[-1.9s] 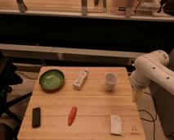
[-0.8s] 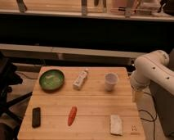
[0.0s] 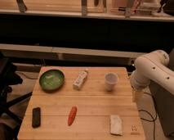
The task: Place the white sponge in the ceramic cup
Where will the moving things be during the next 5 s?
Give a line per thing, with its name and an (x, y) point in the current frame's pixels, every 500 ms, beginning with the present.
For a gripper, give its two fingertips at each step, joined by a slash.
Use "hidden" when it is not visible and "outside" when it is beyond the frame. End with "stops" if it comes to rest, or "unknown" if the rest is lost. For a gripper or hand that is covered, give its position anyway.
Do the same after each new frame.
robot's right gripper: (136, 101)/(130, 81) (135, 107)/(129, 87) (134, 110)/(126, 90) (134, 113)/(125, 93) (134, 116)/(123, 96) (134, 118)/(121, 98) (133, 120)/(119, 101) (133, 121)/(118, 103) (133, 123)/(117, 105) (132, 125)/(115, 108) (131, 126)/(113, 110)

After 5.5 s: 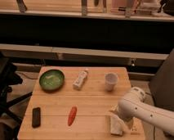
robot's right gripper: (130, 128)/(112, 112) (129, 129)/(112, 114) (129, 130)/(111, 115) (129, 131)/(111, 117) (129, 132)/(111, 118) (129, 132)/(110, 118) (129, 132)/(110, 119) (129, 132)/(111, 119) (130, 133)/(111, 120) (128, 132)/(112, 121) (129, 132)/(112, 122)

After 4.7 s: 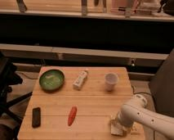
white sponge: (117, 126) (119, 127) (120, 127) (117, 124) (118, 121) (118, 120) (119, 118) (120, 116) (121, 113) (122, 110) (123, 106)
robot's right gripper: (129, 133)/(111, 121) (126, 131)/(115, 123) (123, 129)/(118, 126) (122, 126)/(120, 125) (123, 124)/(121, 122) (124, 122)/(121, 120) (124, 120)/(121, 118) (125, 118)/(123, 117) (126, 115)/(125, 114) (127, 113)/(126, 112) (128, 109)/(127, 108)

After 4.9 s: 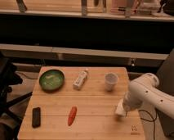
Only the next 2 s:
white sponge: (123, 107) (122, 103) (122, 99) (120, 94) (119, 92)
robot's right gripper: (128, 109)/(127, 108) (128, 105)/(127, 105) (127, 101)/(125, 100) (125, 96)/(124, 95) (125, 93)/(123, 93)

